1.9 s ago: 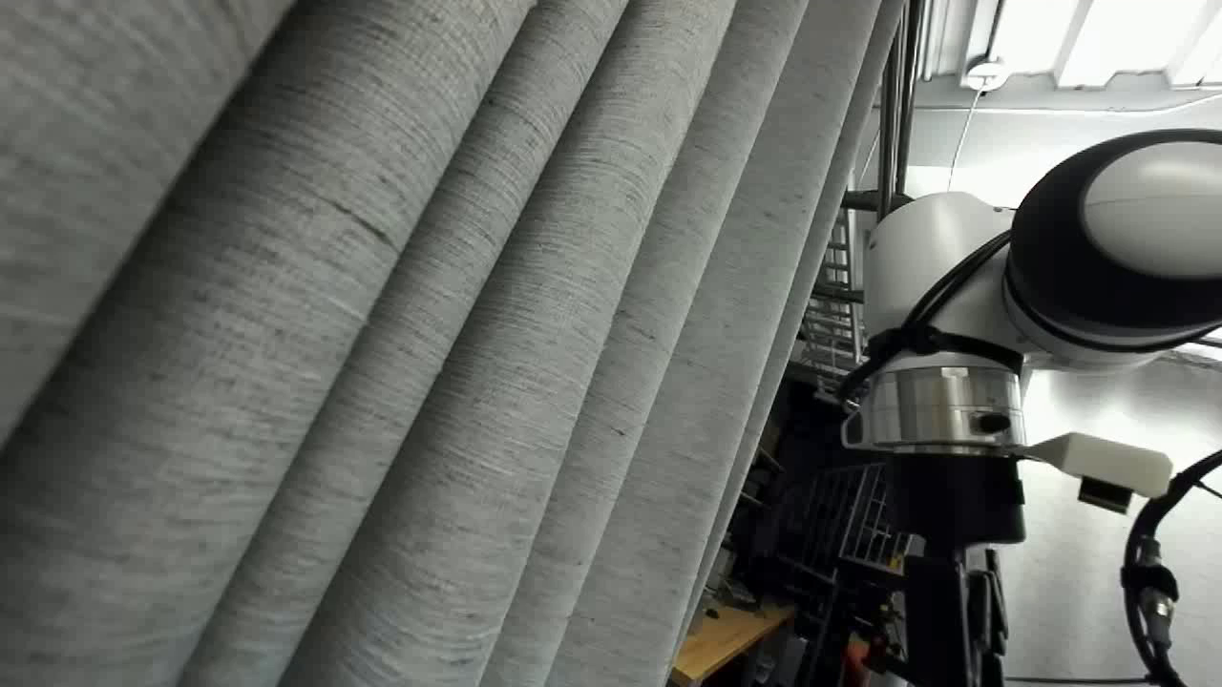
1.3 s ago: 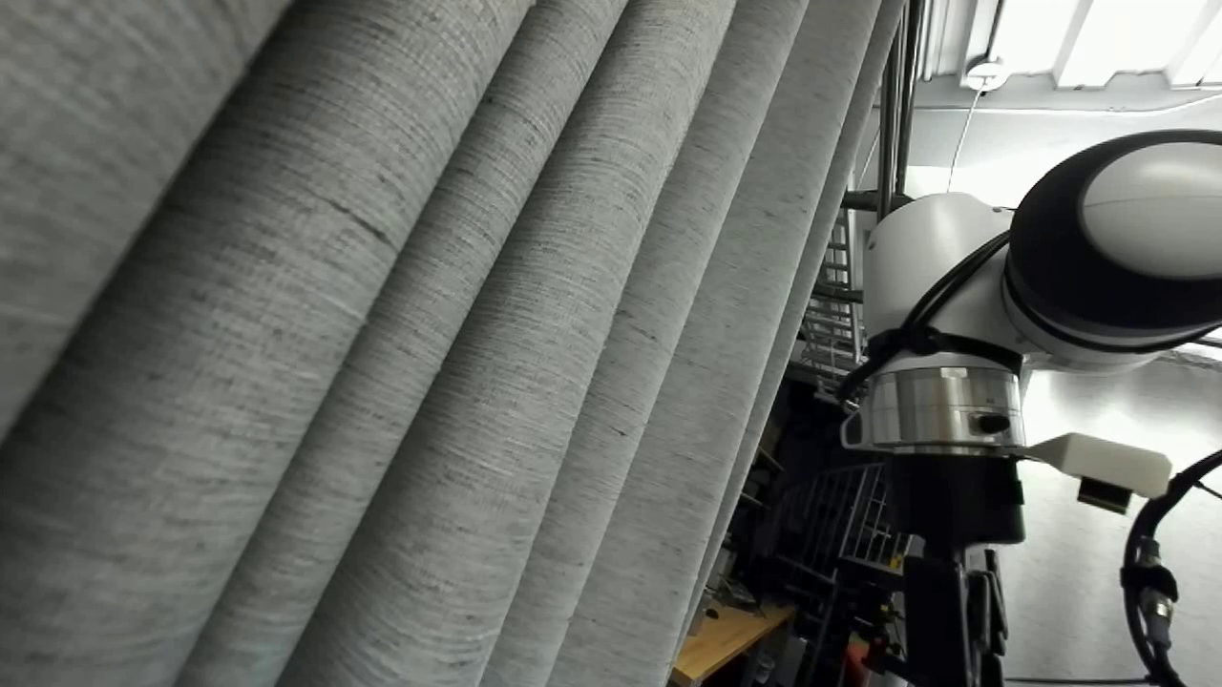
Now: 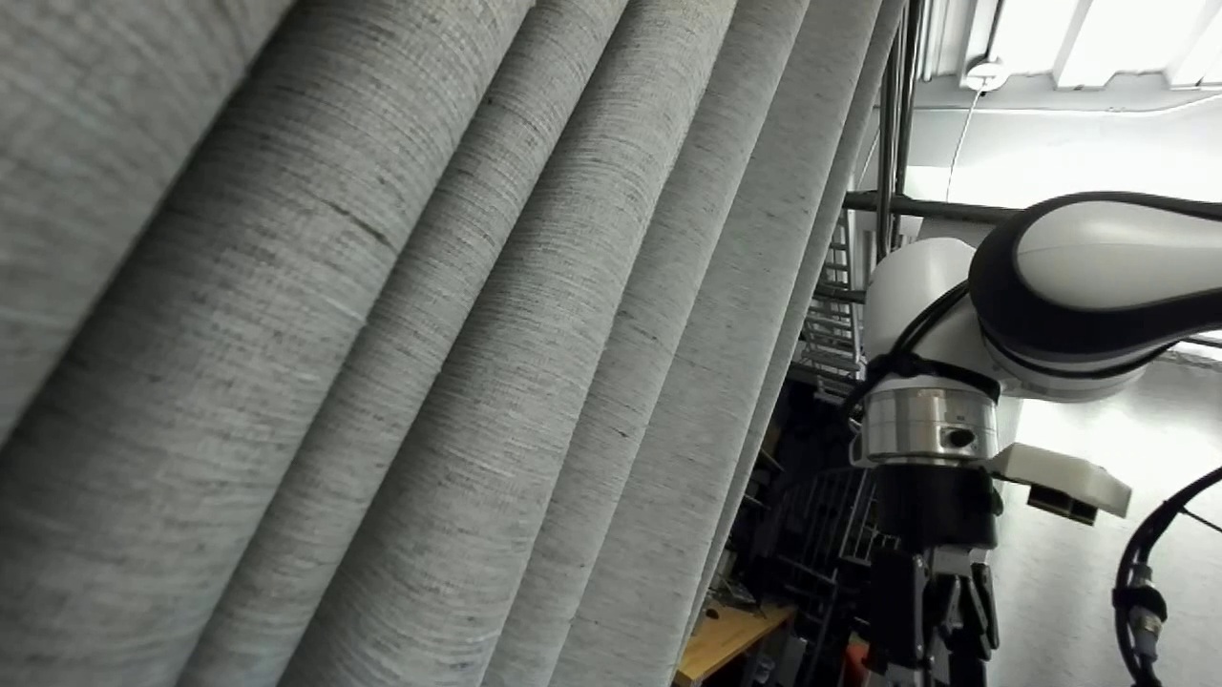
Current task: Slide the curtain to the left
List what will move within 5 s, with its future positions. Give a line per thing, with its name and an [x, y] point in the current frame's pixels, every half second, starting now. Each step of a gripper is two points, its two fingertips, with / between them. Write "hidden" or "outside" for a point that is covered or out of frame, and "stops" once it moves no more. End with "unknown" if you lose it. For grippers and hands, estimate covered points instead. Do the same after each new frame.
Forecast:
gripper: outside outside outside outside outside outside outside outside/[838, 682] [840, 660]/[774, 632] [807, 580]/[752, 547] [809, 559]/[759, 523]

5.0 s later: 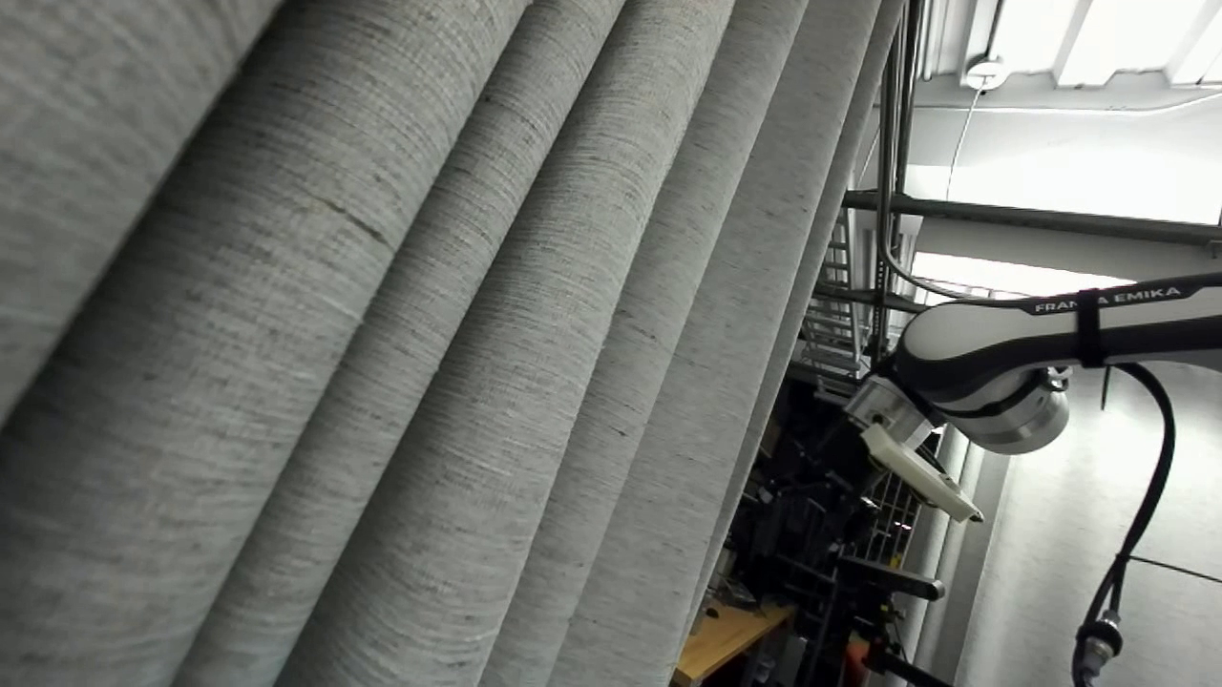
gripper: [809, 559]/[759, 523] [799, 553]/[754, 530] [766, 515]/[733, 496] [757, 468]/[726, 445] [740, 457]/[711, 427] [739, 453]/[710, 424] [727, 401]/[697, 386] [716, 386]/[697, 380] [694, 381]/[694, 381] [665, 344]/[664, 344] [665, 271]/[665, 271]

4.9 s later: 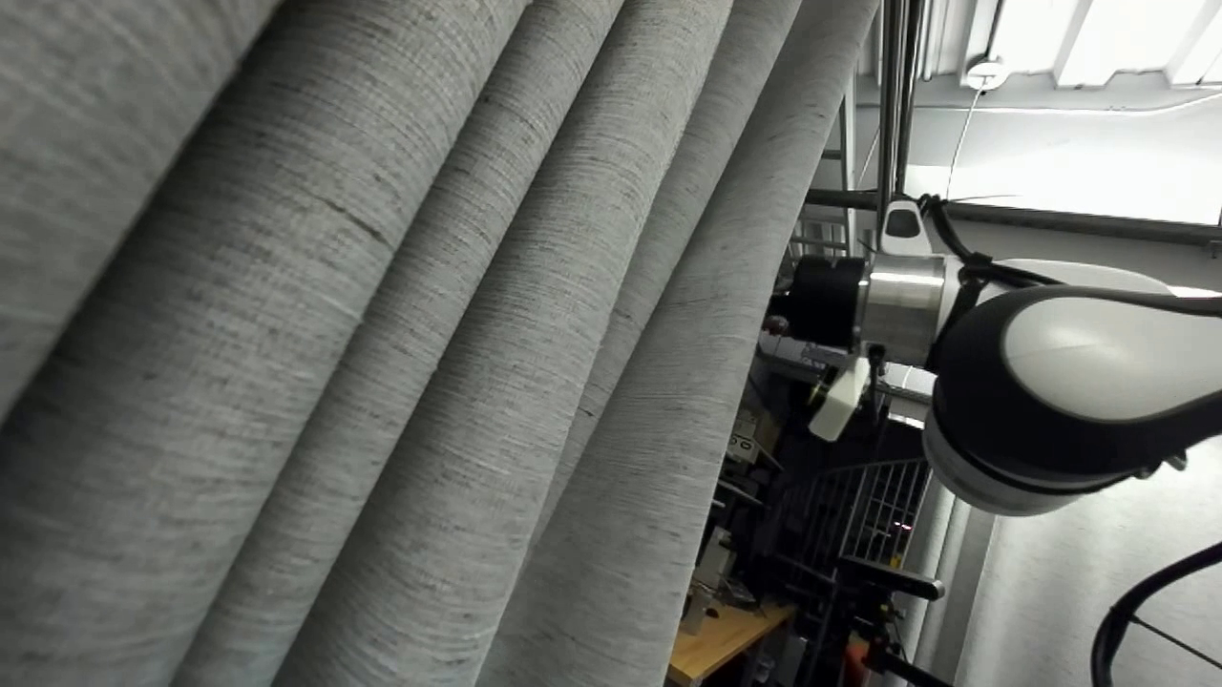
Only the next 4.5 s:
grey fabric curtain: [384, 328] [399, 332] [394, 330] [395, 330] [435, 333] [436, 334] [430, 334] [436, 334] [444, 334] [452, 334]
gripper: [664, 282]/[663, 282] [669, 217]/[669, 218] [665, 233]/[664, 233] [655, 190]/[654, 191] [680, 88]/[679, 89] [672, 36]/[672, 36] [657, 48]/[656, 49] [678, 6]/[676, 7] stops

